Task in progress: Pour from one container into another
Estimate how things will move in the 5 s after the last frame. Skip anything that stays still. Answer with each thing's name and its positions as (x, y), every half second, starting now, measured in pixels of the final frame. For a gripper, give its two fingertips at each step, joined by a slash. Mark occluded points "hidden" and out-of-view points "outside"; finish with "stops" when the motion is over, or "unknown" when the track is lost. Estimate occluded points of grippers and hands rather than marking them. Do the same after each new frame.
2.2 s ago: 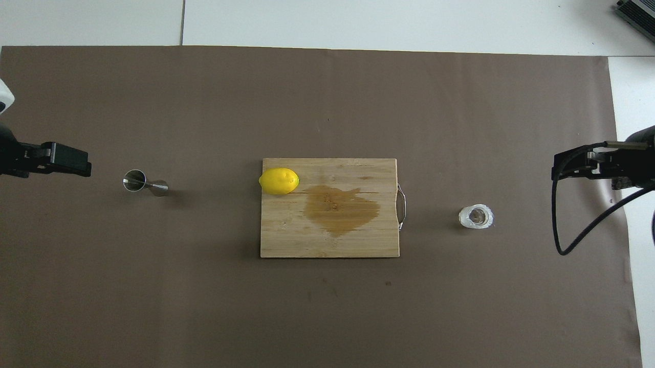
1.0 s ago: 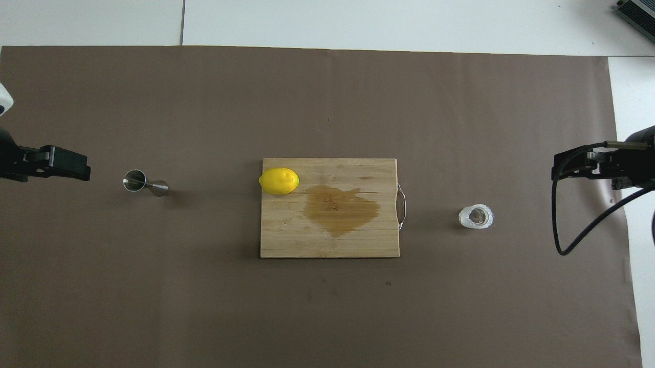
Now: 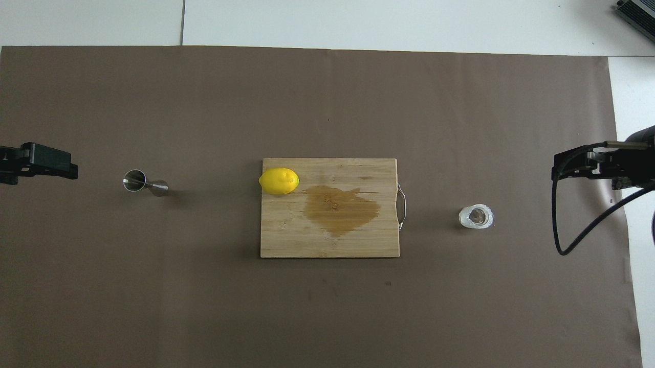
robot's left gripper: (71, 171)/(14, 177) (95, 170)/(55, 198) (107, 167)/(85, 212) (121, 185)/(103, 228) (127, 174)/(114, 216) (114, 141)/(113, 183) (122, 143)/(121, 182) (131, 154)/(130, 192) (138, 159)/(135, 198) (136, 164)/(134, 203) (137, 166)/(135, 203)

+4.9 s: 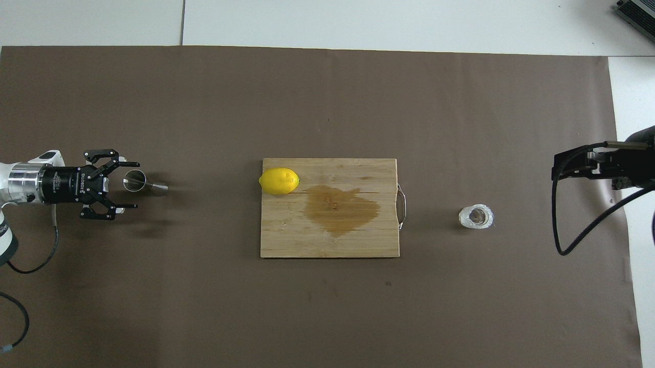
steel jigger: (144, 184) (144, 184) (144, 184) (144, 184) (148, 182) (162, 173) (202, 166) (259, 163) (311, 164) (344, 176) (353, 187)
robot's left gripper: (136, 165)/(135, 203) (139, 168)/(137, 201) (140, 170)/(139, 198) (141, 172)/(140, 195) (141, 172)/(140, 193) (156, 160)/(155, 181) (197, 150)/(194, 174) (262, 147)/(260, 170) (316, 149)/(316, 171) (347, 163)/(349, 185) (356, 174)/(359, 195)

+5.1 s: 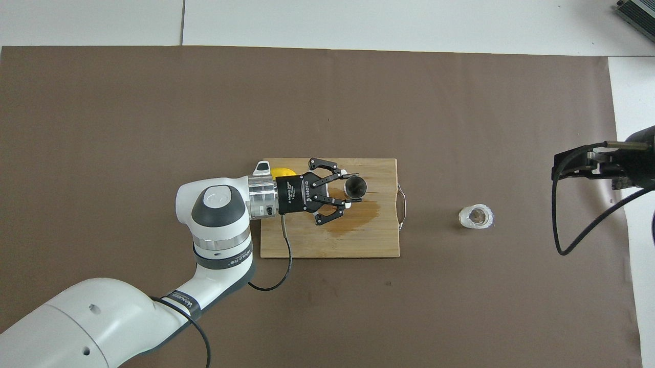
robot's left gripper: (356, 174)/(359, 195) (365, 180)/(368, 201) (365, 180)/(368, 201) (363, 178)/(367, 203) (354, 166)/(360, 206) (331, 149)/(329, 190) (295, 148)/(280, 185) (261, 149)/(233, 173) (231, 149)/(193, 165) (206, 157)/(160, 168) (137, 162)/(86, 166)

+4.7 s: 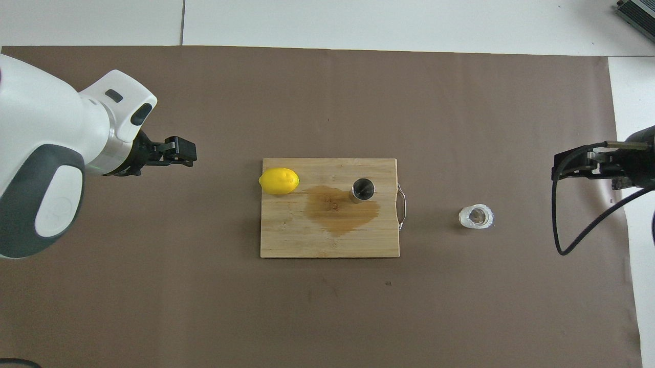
robot's left gripper: (185, 160)/(136, 168) (122, 164)/(71, 167) (98, 171)/(46, 172) (79, 183)/(22, 184) (78, 184)/(21, 185) (76, 186)/(18, 187) stops

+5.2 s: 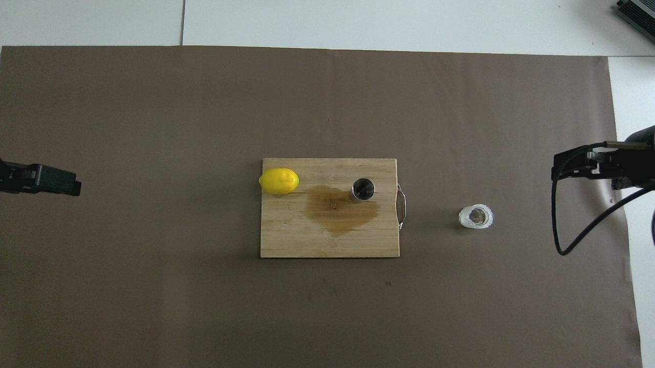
robot's right gripper: (614, 182)/(556, 174) (614, 182)/(556, 174) (614, 182)/(556, 174) (611, 187)/(554, 181) (583, 173)/(537, 193) (544, 179)/(519, 215) (530, 183)/(520, 221) (500, 193)/(498, 230) (488, 199)/(489, 235) (478, 202)/(480, 237) (471, 207)/(472, 233)

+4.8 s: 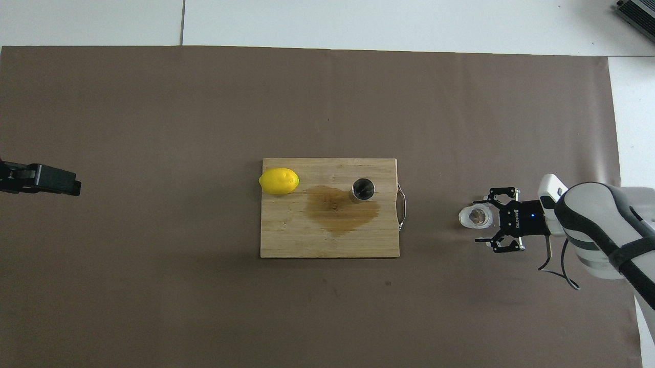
small clear glass: (476, 217) (467, 207) (459, 197) (446, 187) (412, 175) (401, 172) (389, 174) (384, 181) (380, 184) hidden hidden
robot's right gripper: (474, 204)/(476, 238) (468, 210)/(469, 228) (462, 196)/(462, 215) (446, 179)/(444, 198) (412, 168)/(408, 187) (405, 163)/(401, 183) (393, 164)/(392, 184) (388, 169)/(390, 190) (389, 169)/(393, 190) (388, 166)/(395, 186) (395, 164)/(403, 183)

